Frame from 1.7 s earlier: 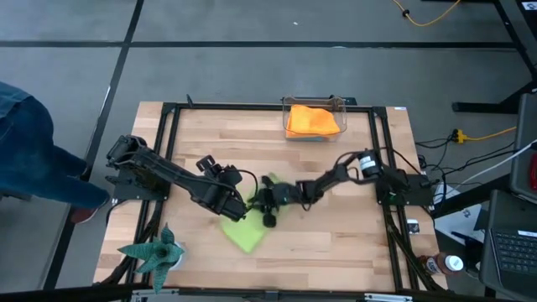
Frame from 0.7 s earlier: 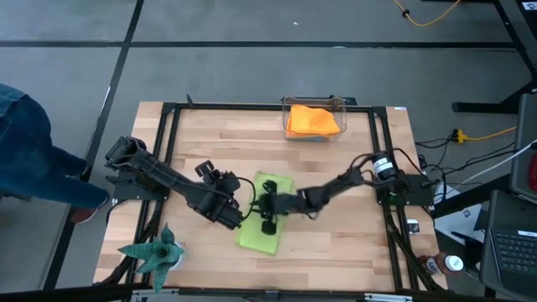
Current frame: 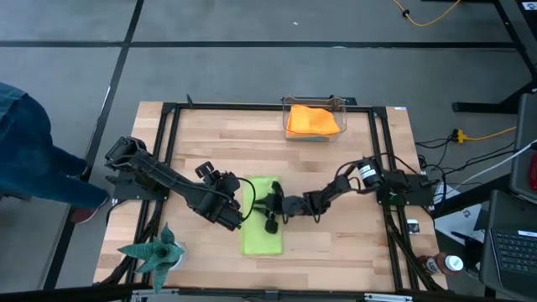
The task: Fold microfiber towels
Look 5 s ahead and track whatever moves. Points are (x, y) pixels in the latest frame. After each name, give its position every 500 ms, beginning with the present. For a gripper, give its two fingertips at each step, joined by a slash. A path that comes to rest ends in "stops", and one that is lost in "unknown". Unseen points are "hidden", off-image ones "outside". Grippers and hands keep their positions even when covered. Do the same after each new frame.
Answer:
green microfiber towel: (261, 216) (259, 208) (258, 204) (258, 204) (258, 204) (258, 204) (256, 205) (258, 204) (270, 220) (270, 217) (271, 214)
robot's left gripper: (224, 174)/(229, 182) (225, 175)/(230, 182) (239, 188)/(243, 196) (253, 219)/(255, 229) (251, 230)/(251, 243) (248, 233)/(247, 246) (247, 234)/(247, 240) (248, 230)/(248, 230) (255, 244)/(255, 244) (257, 232)/(257, 232) (257, 210)/(257, 210)
robot's right gripper: (254, 209)/(255, 205) (245, 197)/(246, 192) (264, 213)/(264, 208) (278, 233)/(277, 227) (278, 240)/(275, 225) (276, 242)/(273, 228) (276, 236)/(275, 231) (275, 230)/(275, 230) (282, 245)/(282, 244) (282, 228)/(282, 228) (280, 205)/(281, 205)

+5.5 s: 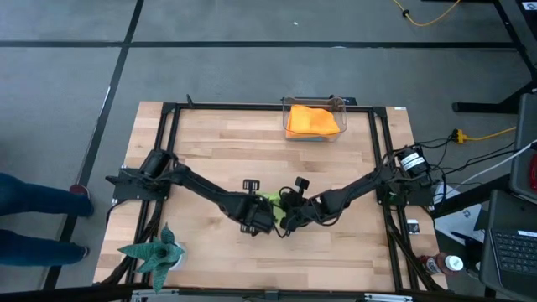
green microfiber towel: (271, 211) (270, 209) (269, 208) (268, 208) (268, 208) (268, 208) (268, 208) (266, 206) (269, 198) (278, 183) (297, 156)
robot's left gripper: (256, 202)/(256, 203) (260, 187)/(261, 195) (236, 183)/(237, 191) (231, 194)/(232, 202) (228, 200)/(230, 209) (229, 202)/(231, 211) (230, 203)/(232, 212) (233, 205)/(235, 214) stops
robot's right gripper: (279, 200)/(280, 198) (279, 193)/(283, 185) (275, 203)/(278, 195) (263, 206)/(266, 198) (260, 201)/(262, 193) (273, 246)/(271, 236) (270, 232)/(269, 213) (270, 218)/(270, 209) (270, 209)/(270, 208) (281, 187)/(281, 186) (301, 159)/(301, 157)

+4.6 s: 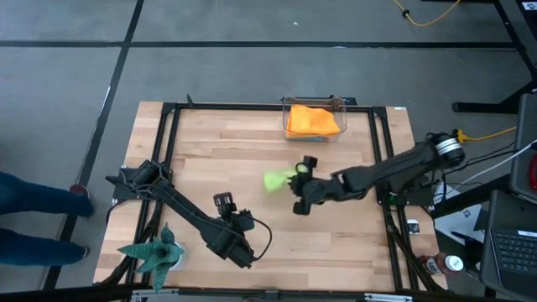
green microfiber towel: (280, 180) (301, 150) (308, 114) (307, 105) (308, 110) (309, 116) (310, 117) stops
robot's left gripper: (234, 207)/(236, 215) (236, 207)/(238, 216) (237, 204)/(239, 213) (238, 200)/(241, 209) (238, 200)/(241, 209) (238, 200)/(241, 209) (240, 201)/(242, 210) (240, 201)/(242, 210) (242, 203)/(245, 212) stops
robot's right gripper: (285, 182)/(285, 181) (306, 152)/(306, 151) (315, 114)/(316, 113) (312, 100)/(312, 99) (311, 118)/(312, 112) (314, 123)/(316, 115) (308, 125)/(311, 118) (311, 121)/(315, 115) (312, 142)/(314, 137) (314, 130)/(319, 127) (312, 138)/(318, 136)

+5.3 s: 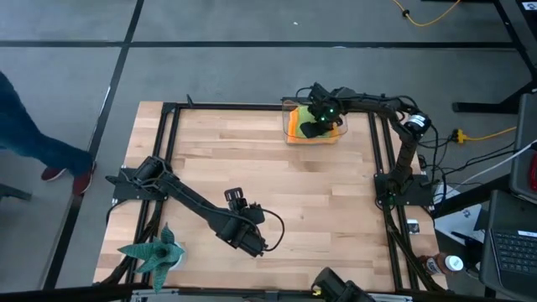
robot's left gripper: (246, 204)/(249, 213) (246, 204)/(249, 213) (239, 176)/(244, 185) (204, 147)/(210, 155) (211, 149)/(214, 157) (213, 149)/(216, 156) (215, 152)/(217, 160) stops
robot's right gripper: (310, 138)/(316, 136) (324, 126)/(331, 123) (338, 124)/(342, 118) (342, 142)/(345, 135) (345, 145)/(347, 138) (345, 147)/(347, 140) (338, 148)/(340, 141) (332, 159)/(334, 152) stops

